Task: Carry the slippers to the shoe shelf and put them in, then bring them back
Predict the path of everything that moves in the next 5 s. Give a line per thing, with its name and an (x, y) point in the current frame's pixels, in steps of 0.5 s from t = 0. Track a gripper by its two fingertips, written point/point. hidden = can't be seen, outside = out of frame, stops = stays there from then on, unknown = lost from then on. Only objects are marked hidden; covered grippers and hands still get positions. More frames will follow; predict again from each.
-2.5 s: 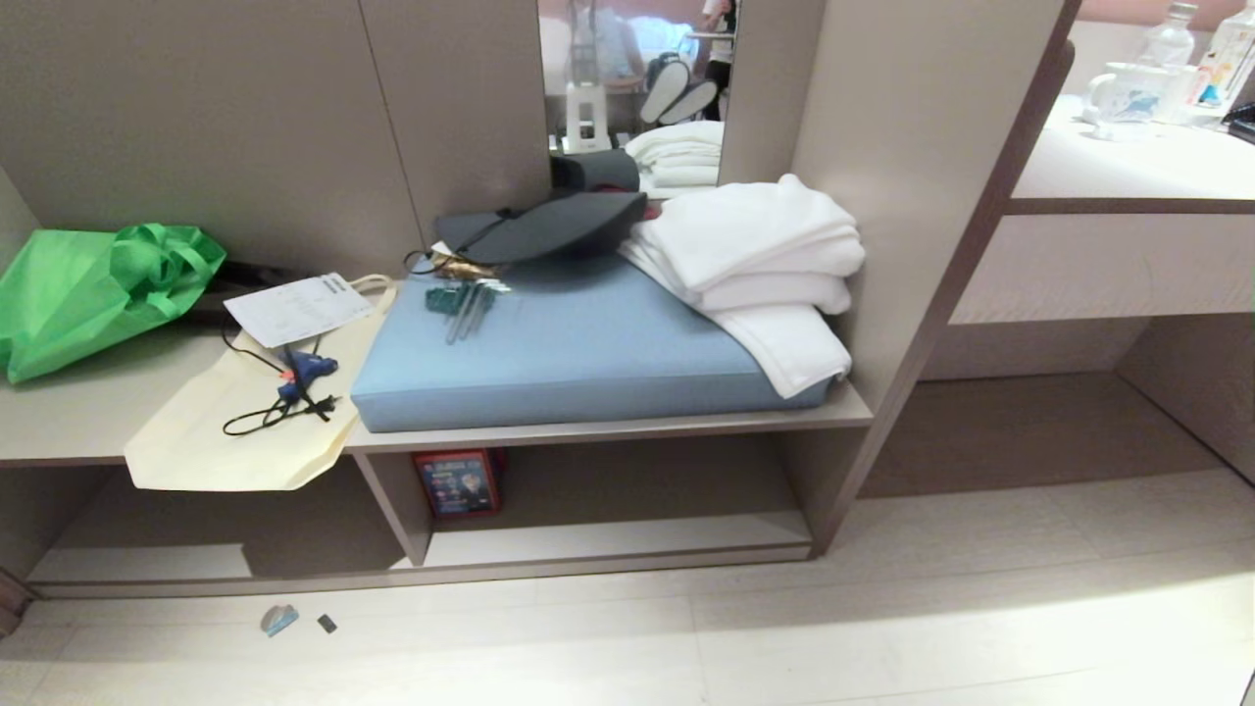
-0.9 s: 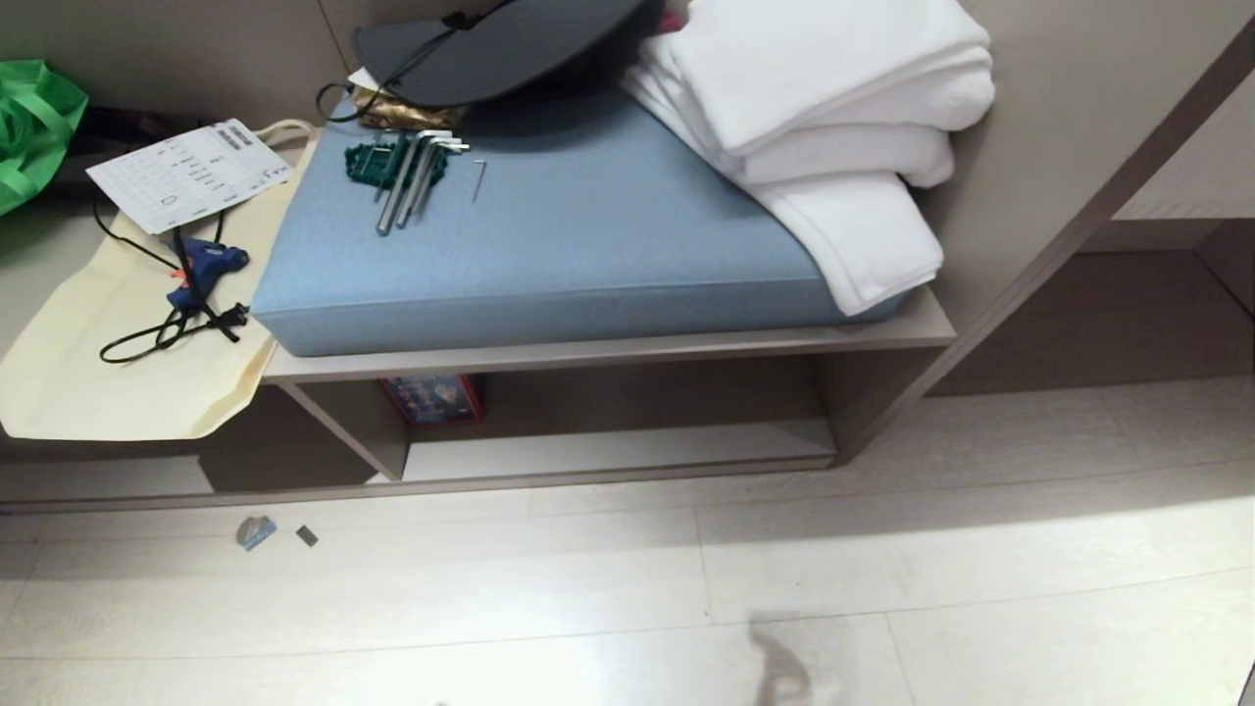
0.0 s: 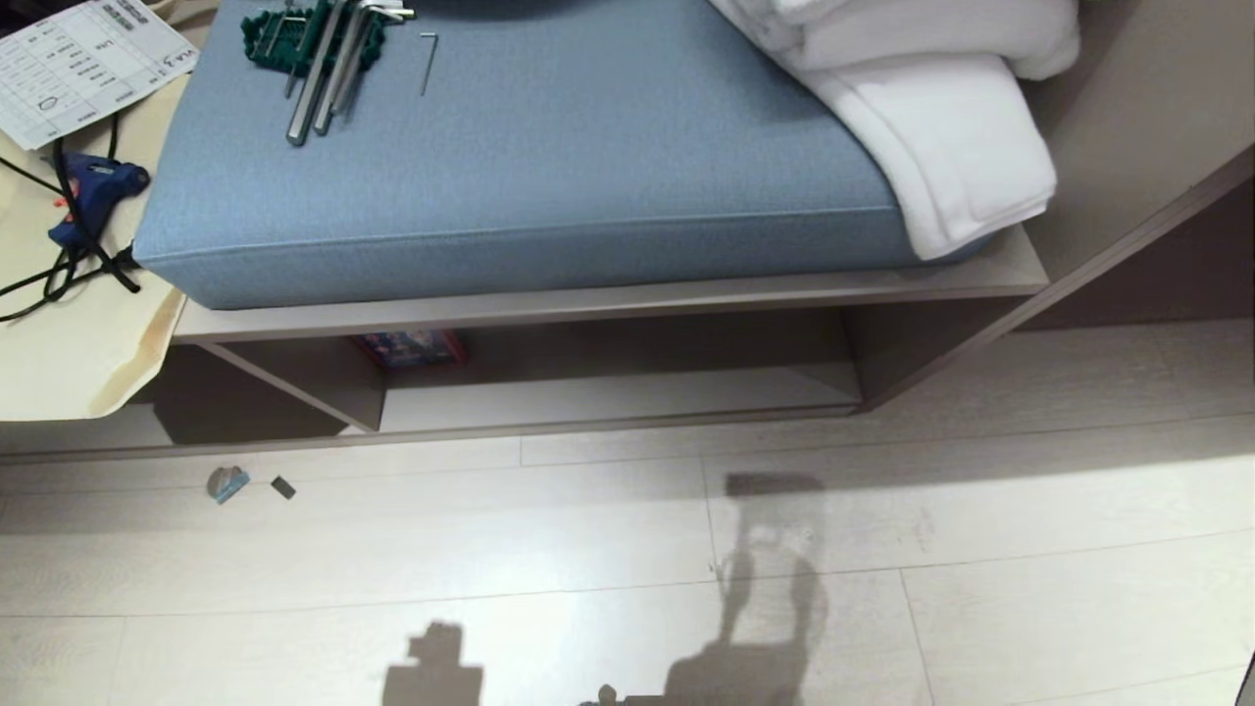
dark slipper: hidden hidden hidden hidden hidden hidden (1132, 451) (1049, 351) (984, 380) (933, 351) (901, 303)
dark slipper: hidden hidden hidden hidden hidden hidden (1141, 467) (1069, 349) (1018, 380) (972, 349) (947, 295)
robot's right gripper: outside outside outside outside outside outside (1145, 512)/(1148, 510) (1035, 321)/(1038, 320) (988, 366)/(991, 364) (950, 337)/(953, 336) (930, 264)/(933, 263)

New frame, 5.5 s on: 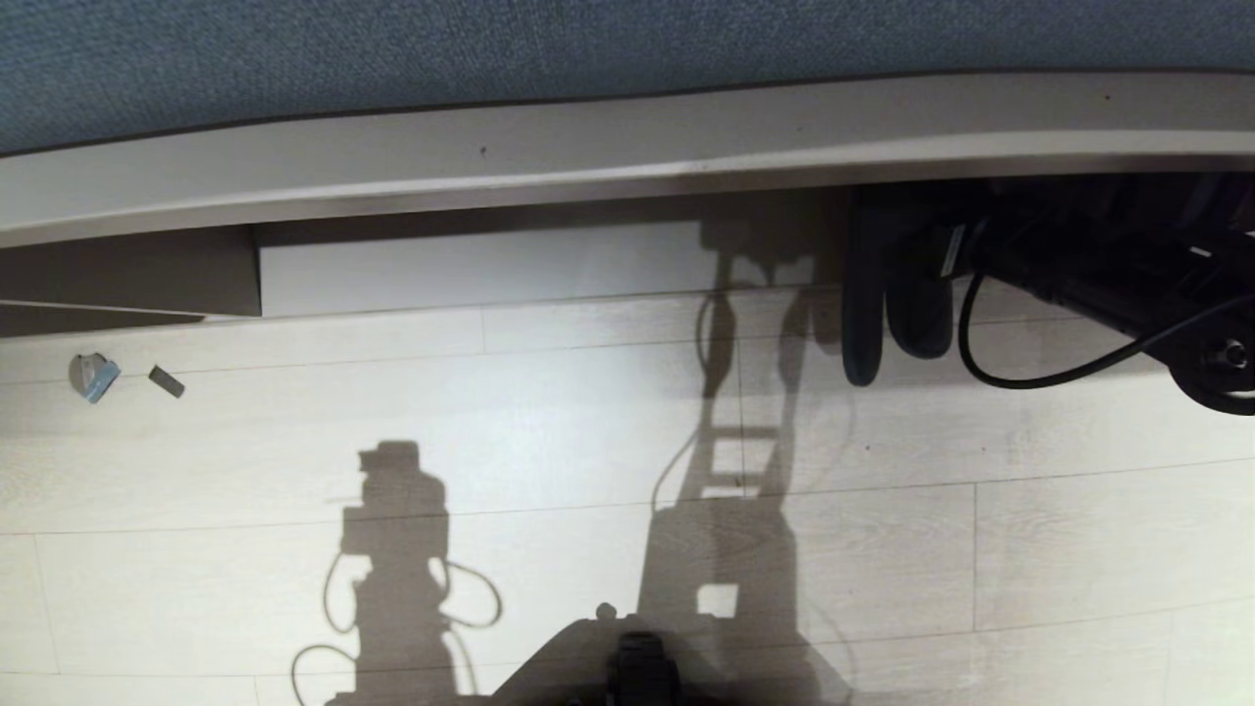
dark slipper: (869, 251) (844, 219) (839, 206) (836, 204) (827, 208) stops
dark slipper: (922, 235) (906, 208) (905, 190) (910, 183) (917, 178) (925, 176) stops
robot's right gripper: (911, 207)/(914, 206) (894, 172)/(898, 171) (878, 143)/(881, 142) (875, 140)/(878, 139) (852, 160)/(889, 141) (838, 176)/(902, 144) (842, 182)/(919, 144) (857, 230)/(939, 187) (899, 308)/(987, 256) (965, 385)/(1059, 322) (1096, 399)/(1141, 367)

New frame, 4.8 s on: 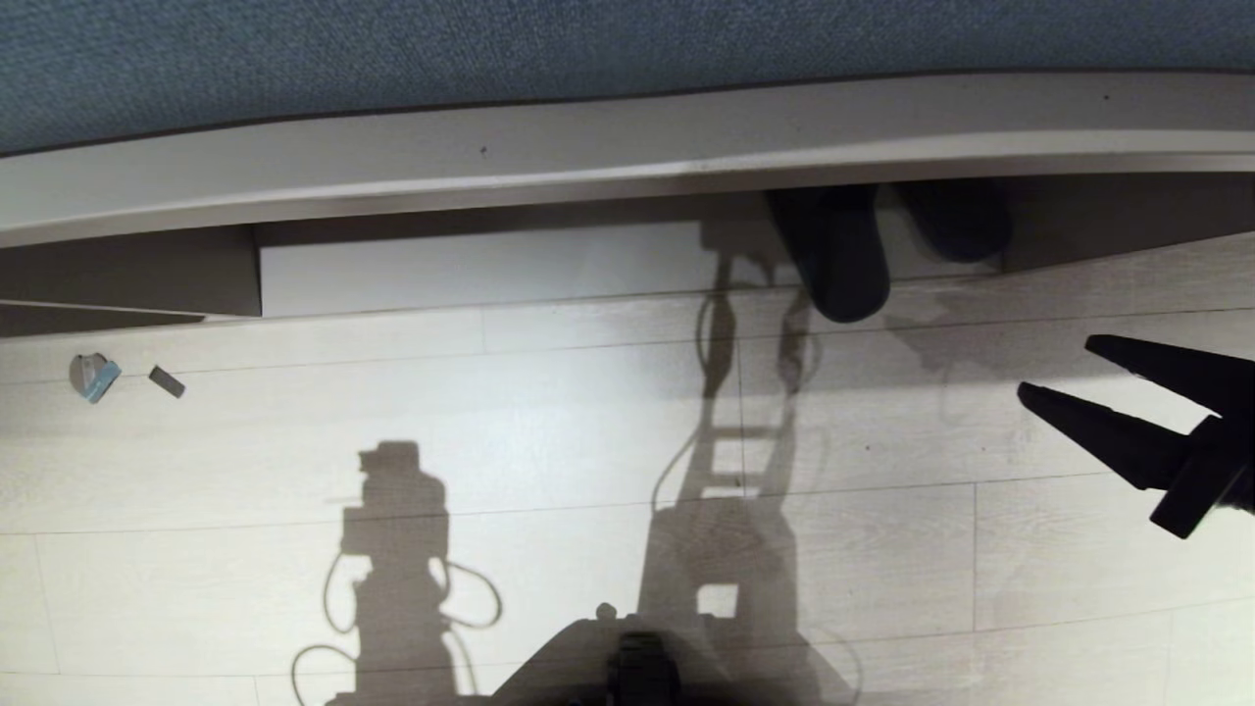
robot's right gripper: (1030, 393)/(1096, 347) (1239, 441)/(1242, 438) outside outside outside outside outside (1209, 446)/(1212, 445) (999, 382)/(1021, 373) (922, 275)/(995, 242) (885, 229)/(974, 186)

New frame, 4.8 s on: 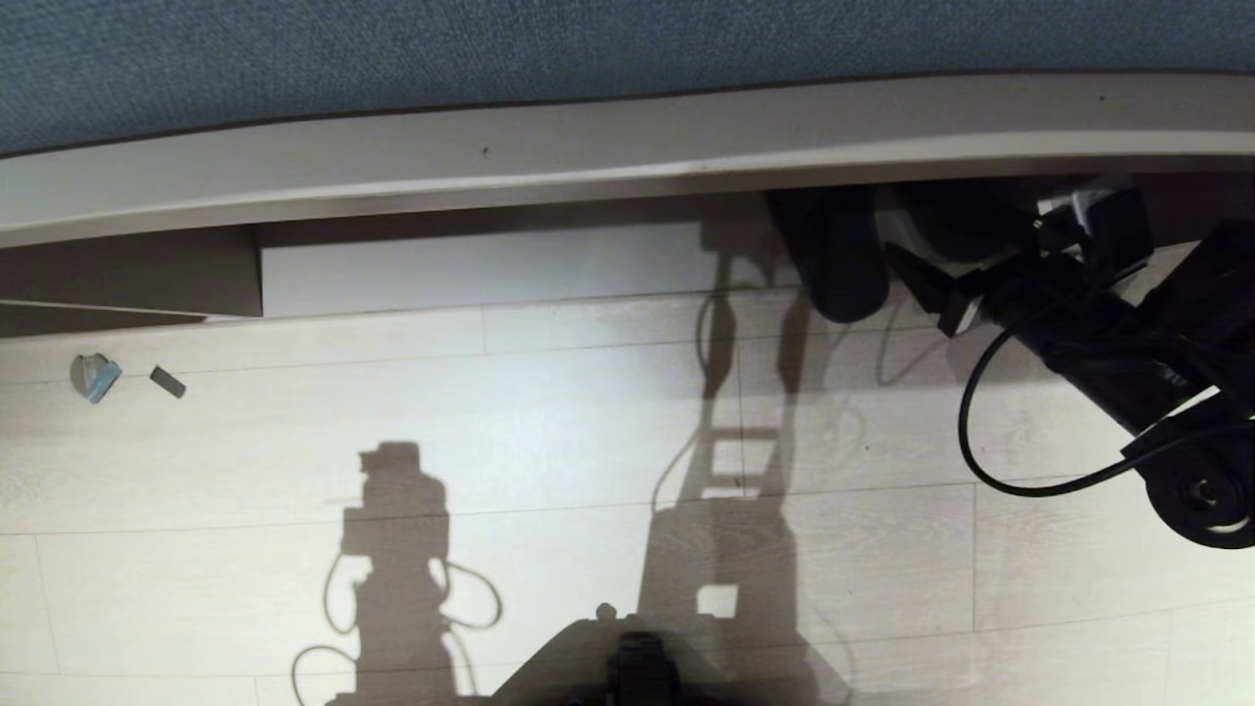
dark slipper: (826, 212) (826, 212) (826, 212) (826, 212) (831, 210) (837, 207) (851, 239) (872, 301) (894, 363) (985, 418) (1123, 468)
dark slipper: (931, 175) (931, 175) (931, 175) (931, 175) (926, 175) (920, 175) (928, 204) (946, 260) (965, 315) (1048, 347) (1174, 364)
robot's right gripper: (895, 249)/(979, 208) (873, 208)/(966, 164) (851, 188)/(945, 149) (836, 177)/(927, 140) (825, 149)/(916, 115) (840, 137)/(888, 121) (868, 98)/(872, 97) (862, 175)/(865, 174) (889, 269)/(893, 268) (952, 388)/(957, 387) (1125, 421)/(1131, 420)

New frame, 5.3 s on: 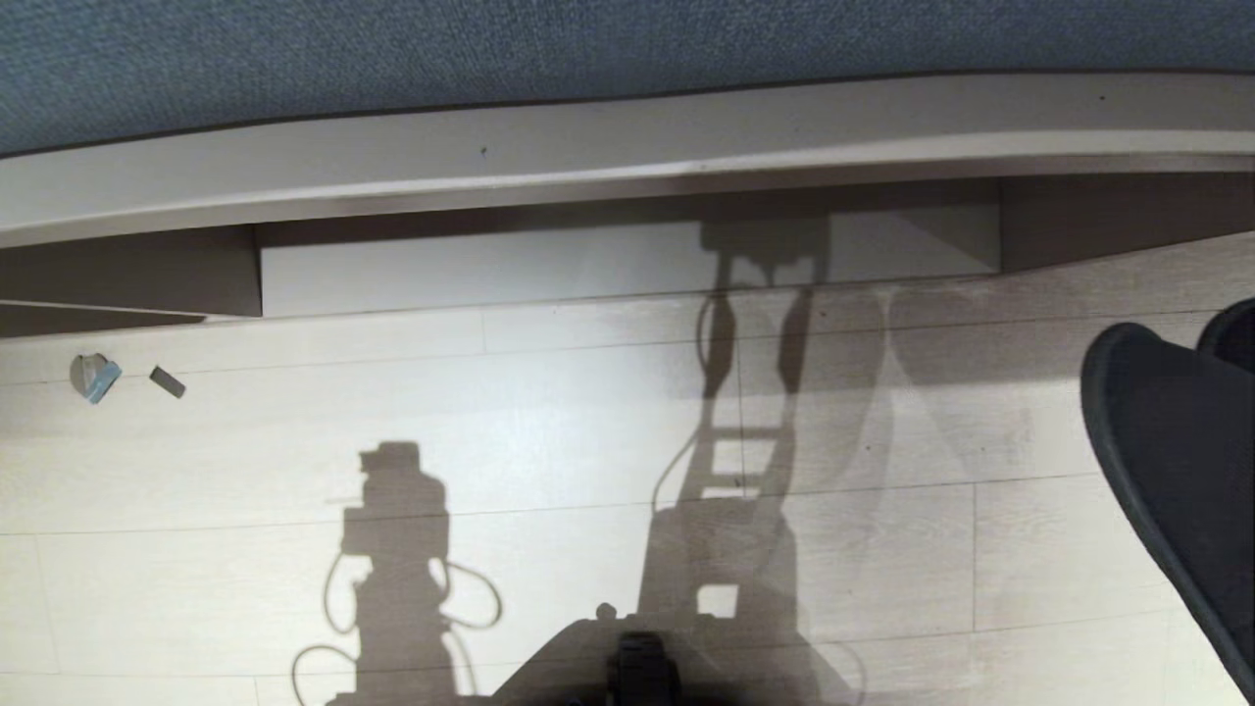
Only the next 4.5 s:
dark slipper: (1196, 494) (1230, 584) (1179, 661) (1171, 671) stops
dark slipper: (1241, 373) hidden (1244, 607) (1237, 628) stops

